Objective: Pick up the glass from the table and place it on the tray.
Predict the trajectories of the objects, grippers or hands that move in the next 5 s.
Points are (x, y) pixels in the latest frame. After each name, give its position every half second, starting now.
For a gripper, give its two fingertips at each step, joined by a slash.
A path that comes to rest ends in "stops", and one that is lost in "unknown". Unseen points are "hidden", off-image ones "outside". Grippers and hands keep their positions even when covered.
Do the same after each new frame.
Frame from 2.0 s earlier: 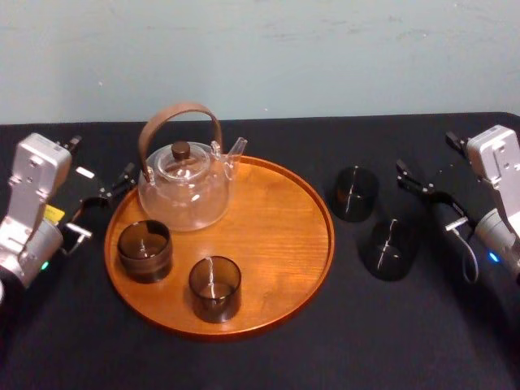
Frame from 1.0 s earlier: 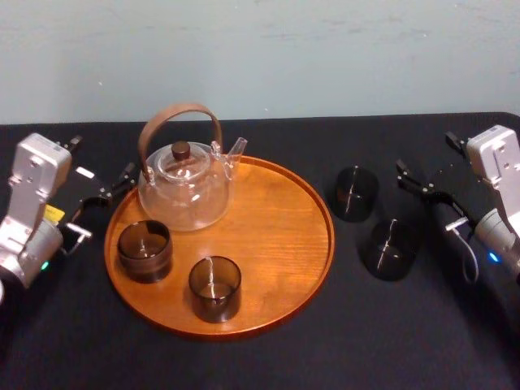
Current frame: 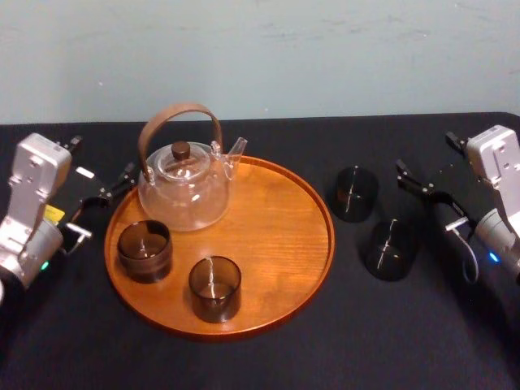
robot's right gripper: (400, 157)/(447, 134) (397, 160)/(443, 136) (385, 176)/(430, 148) (376, 207)/(419, 176) (369, 232)/(409, 200) (380, 235)/(420, 206) (383, 246)/(423, 218) (382, 256)/(421, 229) (378, 260)/(416, 233) (372, 253)/(409, 227) (368, 255)/(404, 230)

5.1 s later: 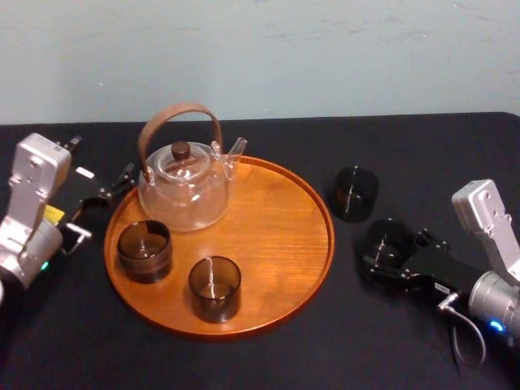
smoky glass cup: (387, 249) (383, 249) (381, 249) (381, 249) (367, 243) (338, 239) (301, 237) (284, 244) (275, 253) (275, 256) (275, 259)
robot's right gripper: (366, 255)/(402, 230) (359, 253)/(395, 228) (358, 252)/(393, 227) (359, 251)/(392, 228) (348, 246)/(380, 220) (307, 246)/(339, 215) (276, 242)/(306, 210) (255, 254)/(285, 220) (253, 262)/(282, 228) (253, 266)/(282, 233) (252, 268)/(284, 231)

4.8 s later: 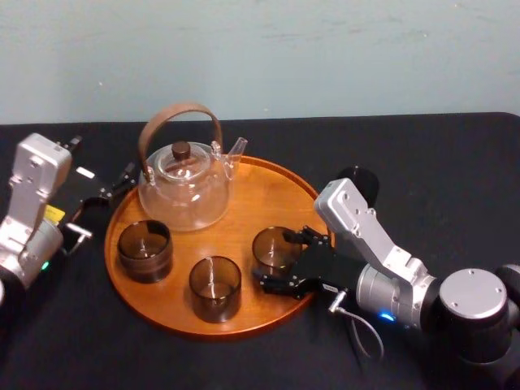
robot's right gripper: (253, 266)/(282, 232) (253, 267)/(285, 230) (264, 263)/(297, 226) (280, 261)/(314, 223) (317, 260)/(352, 227) (324, 253)/(360, 221) (342, 230)/(379, 203) (355, 218)/(392, 195) (363, 205)/(401, 184) (357, 196)/(395, 176) (346, 190)/(383, 169)

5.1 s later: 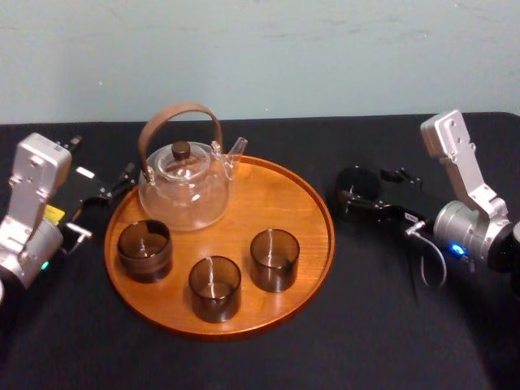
smoky glass cup: (356, 193) (354, 193) (353, 194) (353, 194) (353, 194) (353, 194) (353, 194) (353, 194) (353, 192) (349, 182) (329, 185)
robot's right gripper: (345, 190)/(381, 169) (336, 189)/(371, 169) (334, 191)/(369, 170) (336, 189)/(368, 171) (336, 189)/(368, 171) (336, 189)/(368, 171) (336, 189)/(368, 171) (336, 189)/(368, 171) (337, 186)/(369, 167) (334, 177)/(366, 156) (311, 184)/(341, 160)

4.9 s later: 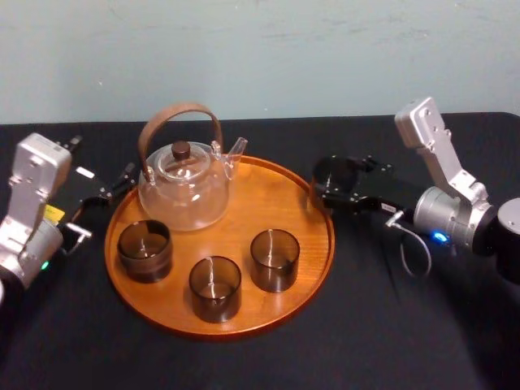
smoky glass cup: (333, 184) (314, 185) (298, 185) (290, 187) (286, 189) (284, 193) stops
robot's right gripper: (316, 182)/(346, 159) (294, 186)/(320, 160) (282, 184)/(307, 158) (271, 185)/(296, 160) (270, 187)/(295, 162) (269, 189)/(297, 161) (270, 189)/(298, 161) (281, 181)/(310, 151) (308, 177)/(339, 147) (347, 170)/(382, 143) (364, 174)/(402, 151)

